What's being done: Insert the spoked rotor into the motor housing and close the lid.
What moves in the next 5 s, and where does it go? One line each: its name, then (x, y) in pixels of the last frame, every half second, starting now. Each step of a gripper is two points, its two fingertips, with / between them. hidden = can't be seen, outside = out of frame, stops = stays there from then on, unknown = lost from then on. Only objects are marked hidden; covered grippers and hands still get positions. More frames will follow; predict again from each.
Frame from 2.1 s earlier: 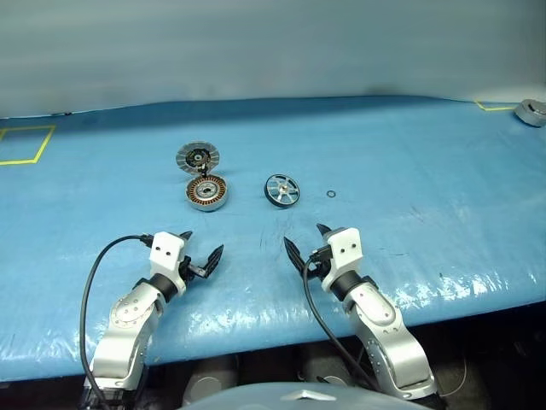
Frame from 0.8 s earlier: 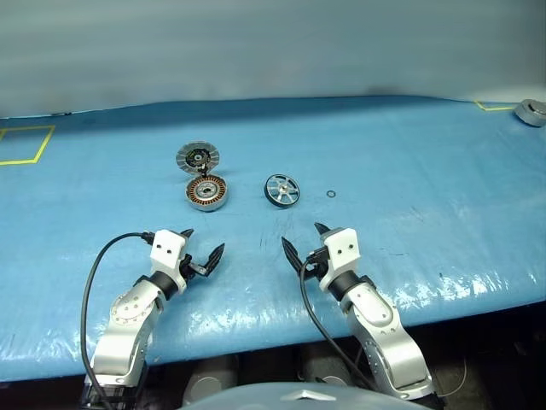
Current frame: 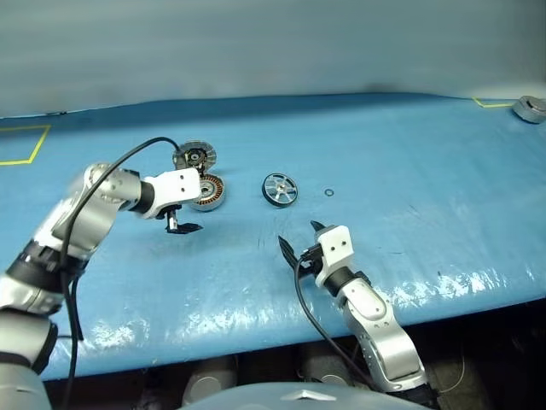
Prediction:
round motor housing with copper coils: (205, 193) (201, 194) (201, 194) (202, 194) (203, 192) (202, 199) (204, 223) (213, 240) (228, 247) (242, 246) (244, 245)
round silver motor lid: (195, 156) (189, 158) (190, 158) (191, 157) (192, 157) (191, 167) (196, 185) (202, 200) (220, 205) (238, 206) (237, 205)
left gripper: (205, 187)/(203, 227) (208, 187)/(198, 223) (210, 184)/(196, 219) (211, 183)/(196, 218) (211, 184)/(197, 220) (207, 194)/(199, 218) (209, 218)/(199, 242) (217, 236)/(208, 261) (234, 240)/(225, 270) (251, 234)/(241, 277) (269, 241)/(266, 291)
right gripper: (278, 236)/(311, 220) (279, 237)/(311, 222) (277, 238)/(309, 222) (275, 239)/(307, 224) (274, 238)/(306, 223) (273, 239)/(306, 225) (271, 239)/(303, 225) (269, 240)/(301, 226) (269, 240)/(300, 226) (270, 239)/(302, 226) (276, 239)/(308, 226)

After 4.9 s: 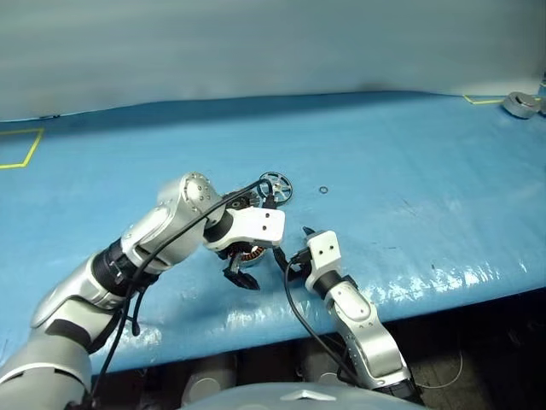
small dark ring washer: (323, 190) (325, 190) (330, 190) (324, 190) hidden hidden hidden hidden hidden (251, 244) (251, 244)
left gripper: (264, 239)/(259, 290) (287, 247)/(292, 296) (229, 229)/(258, 261) (224, 247)/(251, 266) (232, 253)/(235, 255) (230, 250)/(234, 252) (232, 252)/(235, 254) (227, 258)/(230, 261) stops
right gripper: (271, 241)/(303, 226) (293, 233)/(327, 223) (317, 219)/(348, 214) (317, 205)/(340, 202) (314, 197)/(327, 195) (313, 204)/(322, 201) (287, 234)/(296, 229) (252, 241)/(259, 236) (241, 249)/(254, 235) (242, 250)/(258, 234) (249, 245)/(252, 241)

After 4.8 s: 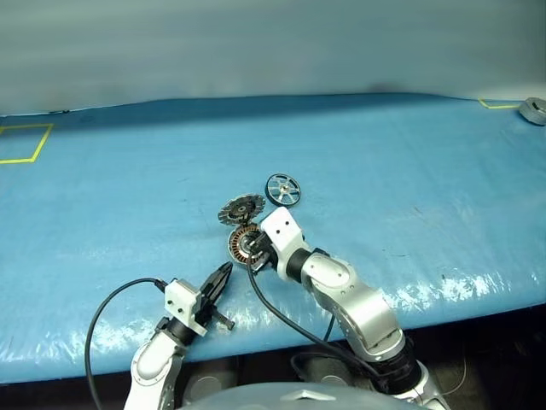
spoked rotor: (283, 190) (282, 190) (282, 190) (282, 190) (281, 190) (280, 190) (282, 190) (280, 190) (282, 195) (296, 218) (307, 244)
right gripper: (250, 243)/(254, 239) (246, 246)/(249, 243) (246, 246)/(248, 243) (245, 244)/(248, 242) (279, 220)/(282, 218) (296, 196)/(302, 190) (276, 193)/(288, 183) (279, 196)/(288, 188) (281, 199)/(288, 192) (294, 220)/(300, 214) (305, 246)/(311, 240)

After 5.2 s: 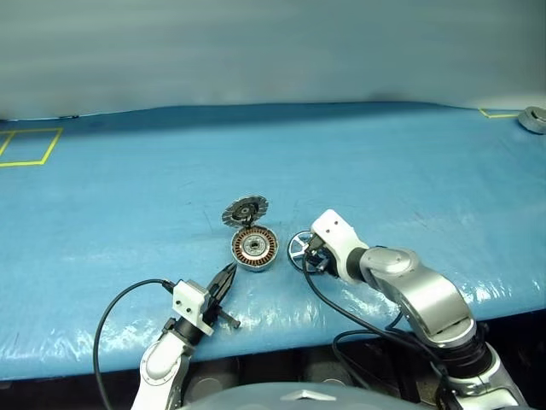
spoked rotor: (309, 252) (307, 253) (297, 247) (259, 243) (252, 243) stops
left gripper: (235, 262)/(237, 264) (234, 262)/(237, 264) (234, 261)/(236, 263) (231, 261)/(234, 263) (231, 261)/(234, 263) (231, 261)/(234, 263) (231, 261)/(234, 263) (229, 261)/(232, 263) (216, 252)/(219, 254) (208, 205)/(210, 208) (235, 193)/(236, 197)
right gripper: (306, 255)/(312, 249) (305, 255)/(311, 249) (293, 251)/(299, 244) (257, 248)/(262, 241) (249, 248)/(254, 241) (250, 249)/(255, 242) (251, 249)/(256, 240) (259, 251)/(267, 232) (275, 240)/(280, 232) (284, 255)/(287, 251) (286, 257)/(288, 255)

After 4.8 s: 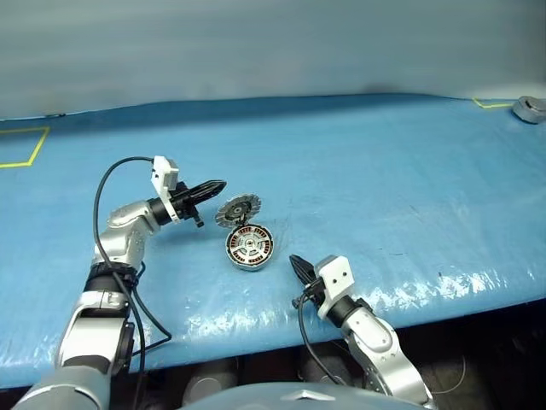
round silver motor lid: (238, 210) (241, 228) (249, 243) (251, 242) (253, 240) (253, 242) (250, 242) (251, 242) (252, 238) stops
left gripper: (225, 180)/(227, 184) (249, 213)/(250, 216) (256, 237)/(256, 240) (241, 240)/(243, 243) (224, 247)/(226, 249) (224, 261)/(228, 264) (230, 263)/(233, 266) stops
right gripper: (289, 257)/(292, 255) (281, 258)/(283, 255) (279, 259)/(282, 256) (277, 240)/(285, 232) (263, 230)/(280, 208) (241, 252)/(258, 220) (240, 252)/(252, 225) (241, 252)/(253, 225) (241, 249)/(253, 221) stops

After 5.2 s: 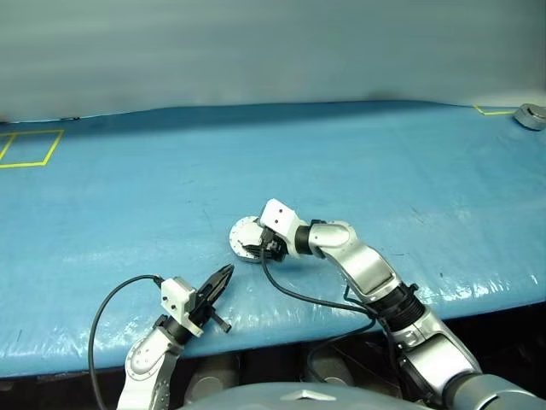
left gripper: (232, 264)/(235, 266) (232, 261)/(235, 264) (233, 261)/(236, 263) (226, 240)/(228, 242) (219, 214)/(223, 215) (235, 226)/(237, 229) (230, 228)/(233, 231) (230, 228)/(232, 231) (233, 226)/(235, 229) (237, 224)/(239, 227) (242, 224)/(244, 227)
right gripper: (243, 247)/(254, 220) (246, 242)/(258, 217) (249, 238)/(262, 213) (250, 240)/(264, 215) (247, 239)/(263, 215) (243, 239)/(258, 214) (242, 239)/(258, 214) (243, 239)/(259, 214) (243, 239)/(260, 214) (243, 239)/(260, 214) (244, 248)/(273, 218)

